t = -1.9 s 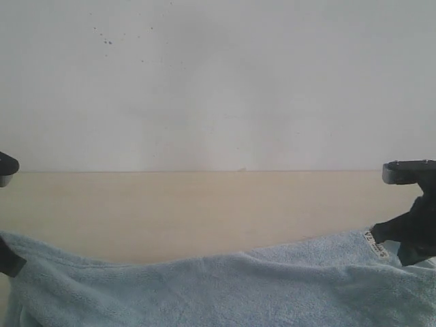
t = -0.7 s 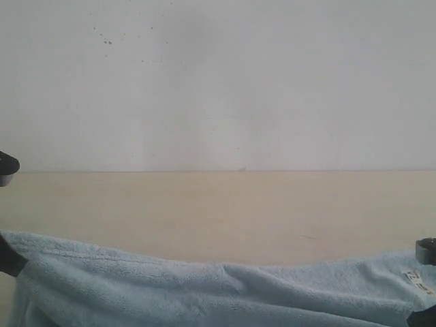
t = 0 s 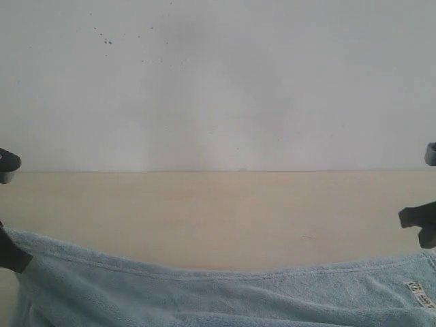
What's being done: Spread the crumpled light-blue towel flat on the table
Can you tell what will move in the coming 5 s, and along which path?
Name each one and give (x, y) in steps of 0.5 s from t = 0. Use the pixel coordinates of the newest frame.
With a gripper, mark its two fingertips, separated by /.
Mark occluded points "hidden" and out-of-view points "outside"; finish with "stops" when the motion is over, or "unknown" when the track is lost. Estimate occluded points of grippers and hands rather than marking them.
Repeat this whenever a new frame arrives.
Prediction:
light-blue towel: (207, 297) (207, 297) (207, 297) (211, 293) (215, 280) (218, 265) (220, 248) (219, 240) (218, 247) (217, 262) (223, 264)
left gripper: (31, 258)/(21, 271) (29, 259)/(20, 272) (29, 259)/(20, 272) (29, 259)/(20, 272) outside outside outside outside outside (27, 210)/(19, 221) (64, 209)/(58, 219)
right gripper: (401, 219)/(422, 245) (396, 213)/(420, 235) (393, 232)/(417, 254) (393, 236)/(422, 258) outside outside outside outside outside (422, 181)/(426, 193) (394, 176)/(398, 187)

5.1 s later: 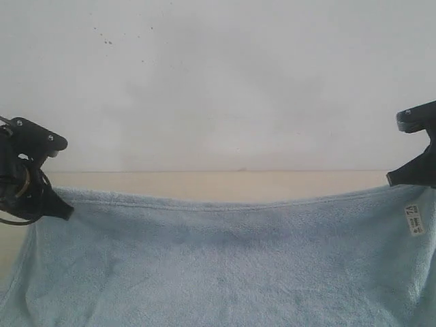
light-blue towel: (225, 264) (233, 267) (233, 269) (233, 270) (233, 270) (233, 270) (233, 270) (232, 270) (227, 272) (221, 274) (221, 274)
left gripper: (73, 208)/(67, 219) (95, 206)/(90, 216) (75, 180)/(71, 191) (33, 216)/(28, 230) (22, 285)/(15, 301) (25, 315)/(18, 319) outside outside outside outside outside
right gripper: (388, 175)/(391, 185) (371, 181)/(375, 191) (376, 153)/(379, 164) (383, 168)/(386, 179) (403, 209)/(406, 224) (396, 212)/(400, 229) (394, 216)/(398, 234) (394, 217)/(397, 235) (393, 217)/(396, 235) (400, 246)/(405, 264) (412, 289)/(420, 307)

